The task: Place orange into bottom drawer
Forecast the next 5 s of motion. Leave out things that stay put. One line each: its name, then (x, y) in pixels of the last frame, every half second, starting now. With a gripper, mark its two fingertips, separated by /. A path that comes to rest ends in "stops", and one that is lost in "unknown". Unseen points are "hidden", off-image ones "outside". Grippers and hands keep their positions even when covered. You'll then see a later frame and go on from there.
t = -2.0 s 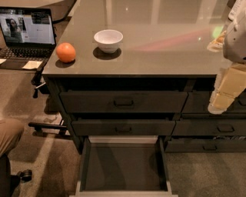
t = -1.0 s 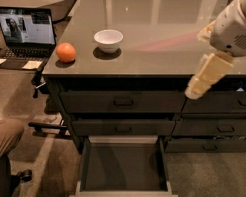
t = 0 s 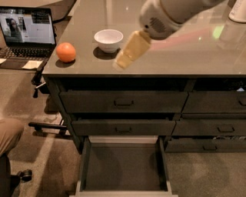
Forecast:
robot gripper: (118, 67)/(141, 22) (94, 59)/(118, 17) (91, 58)/(114, 16) (86, 59)/(110, 21) (80, 62)/(101, 28) (74, 62)/(96, 32) (68, 62)/(90, 36) (62, 61)/(84, 37) (57, 60)/(78, 37) (54, 62)/(74, 40) (53, 62)/(70, 42)

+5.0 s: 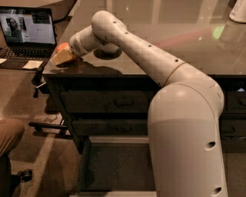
orange: (66, 53) (64, 53) (66, 50) (71, 46) (80, 52) (91, 68) (106, 97) (112, 122) (113, 139) (115, 145) (117, 154)
robot gripper: (53, 62)/(70, 42) (54, 61)/(65, 46) (57, 58)/(65, 44) (61, 56)/(69, 41) (70, 62)/(78, 46) (81, 78)/(89, 61) (95, 106)/(104, 90) (101, 131)/(110, 116) (102, 147)/(110, 134) (105, 152)/(112, 139) (109, 160)/(115, 149)

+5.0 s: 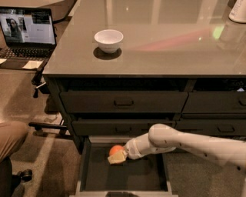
orange: (117, 154) (118, 161) (117, 170) (118, 169) (120, 167) (122, 164) (123, 162) (124, 162) (125, 160) stops
robot gripper: (109, 160)/(115, 149) (110, 167)/(116, 157) (110, 174)/(115, 165) (111, 174)/(116, 165) (113, 172)/(118, 162) (116, 170)/(120, 159) (117, 169)/(121, 158) (118, 168)/(122, 157) (120, 167)/(123, 156) stops

